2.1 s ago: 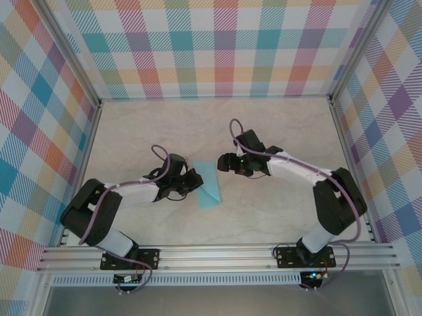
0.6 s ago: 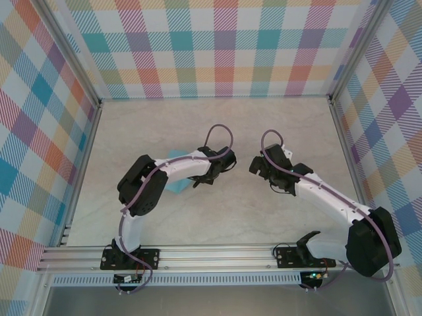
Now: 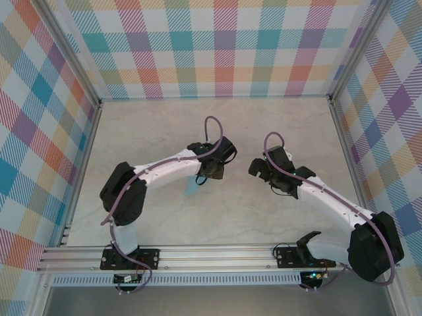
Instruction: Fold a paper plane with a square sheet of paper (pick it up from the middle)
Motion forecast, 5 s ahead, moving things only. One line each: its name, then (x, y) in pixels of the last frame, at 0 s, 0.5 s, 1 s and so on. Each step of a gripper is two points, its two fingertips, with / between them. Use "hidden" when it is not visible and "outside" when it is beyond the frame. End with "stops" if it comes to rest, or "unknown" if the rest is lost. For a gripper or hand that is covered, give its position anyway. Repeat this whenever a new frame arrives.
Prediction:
light blue paper sheet: (196, 176) (200, 176) (201, 176) (202, 176) (205, 177) (205, 177) (206, 177) (206, 176) (206, 176) (206, 178) (207, 180)
robot's left gripper: (205, 170)/(216, 172) (179, 173)/(195, 169) (184, 187)/(198, 181) (191, 191)/(204, 187) (188, 187)/(200, 184) (195, 175)/(199, 174) stops
robot's right gripper: (255, 168)/(277, 178) (229, 175)/(247, 182) (222, 174)/(239, 180) (222, 174)/(239, 180) (222, 174)/(238, 181) (216, 177)/(229, 184) (210, 182)/(222, 189) (210, 187)/(221, 194) (209, 187)/(217, 192) (210, 184)/(217, 188) (216, 189)/(216, 189)

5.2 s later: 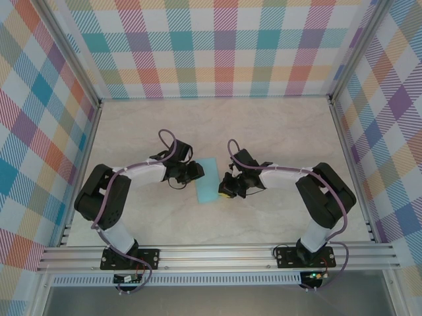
robot's right gripper: (219, 194)/(219, 194) (220, 196)/(222, 197) (219, 194)/(219, 194) (212, 186)/(212, 186) (207, 186)/(207, 186) (208, 187)/(208, 187) (208, 188)/(208, 188) (206, 187)/(206, 187) stops

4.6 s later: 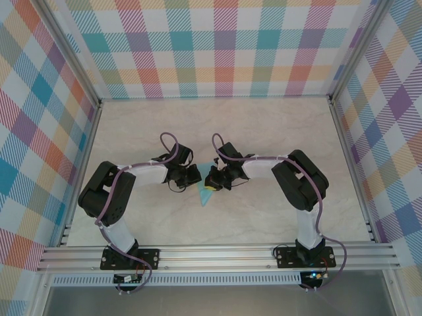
robot's left gripper: (197, 180)/(199, 179) (195, 179)/(198, 178) (184, 180)/(187, 178) (194, 182)/(196, 181) (200, 188)/(201, 187) stops
robot's right gripper: (205, 187)/(205, 187) (203, 187)/(205, 188) (198, 184)/(206, 188) (205, 188)/(205, 188) (205, 188)/(205, 188) (205, 188)/(205, 188) (205, 195)/(205, 195) (204, 200)/(204, 200) (203, 202)/(203, 202) stops

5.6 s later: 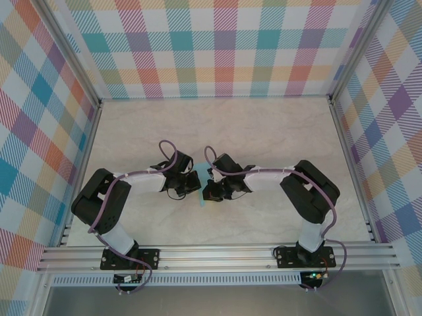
robot's left gripper: (199, 187)/(199, 187) (199, 187)/(199, 187) (199, 187)/(199, 187) (199, 187)/(199, 187) (199, 187)/(199, 187) (198, 187)/(199, 187) (198, 187)/(198, 187) (191, 188)/(198, 185) (179, 187)/(193, 182) (178, 186)/(193, 179) (188, 187)/(202, 187)
robot's right gripper: (204, 199)/(204, 199) (207, 194)/(207, 194) (211, 189)/(211, 189) (213, 185)/(213, 185) (213, 180)/(214, 180) (215, 179)/(215, 179) (217, 178)/(217, 179) (213, 162)/(216, 162) (203, 164)/(208, 164) (224, 171)/(231, 172) (224, 164)/(238, 168)

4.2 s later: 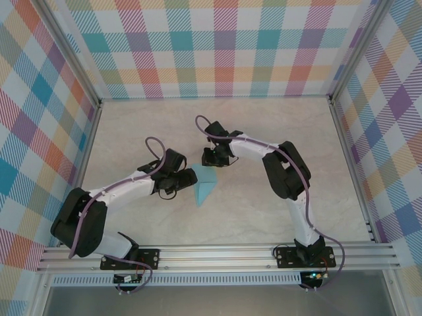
light blue paper sheet: (204, 181) (207, 180) (209, 179) (209, 178) (211, 178) (213, 176) (216, 172) (217, 174) stops
robot's left gripper: (178, 186)/(193, 180) (182, 186)/(197, 181) (192, 185)/(203, 187) (198, 187)/(204, 190) (212, 186)/(212, 186) (217, 181)/(217, 181) (216, 175)/(216, 175) (218, 174)/(218, 175) (217, 181)/(217, 181) stops
robot's right gripper: (206, 164)/(211, 164) (228, 170)/(236, 171) (224, 167)/(239, 171) (226, 166)/(241, 171) (229, 170)/(243, 177) (228, 173)/(239, 181) (230, 168)/(241, 176) (234, 165)/(245, 174) (225, 175)/(235, 183) (222, 176)/(228, 181) (220, 177)/(225, 180)

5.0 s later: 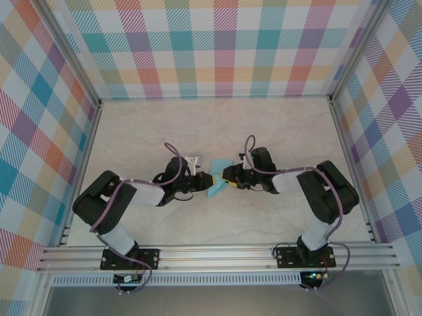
robot's left gripper: (214, 180)/(215, 180) (204, 184)/(212, 182) (203, 181)/(217, 184) (207, 183)/(219, 190) (214, 183)/(223, 188) (217, 182)/(220, 184) (218, 185)/(219, 185) stops
robot's right gripper: (220, 177)/(225, 180) (225, 180)/(225, 180) (226, 178)/(226, 178) (225, 175)/(225, 176) (225, 176)/(225, 176) (223, 175)/(227, 178) (224, 169)/(232, 174) (226, 175)/(232, 178) (221, 173)/(227, 176) stops

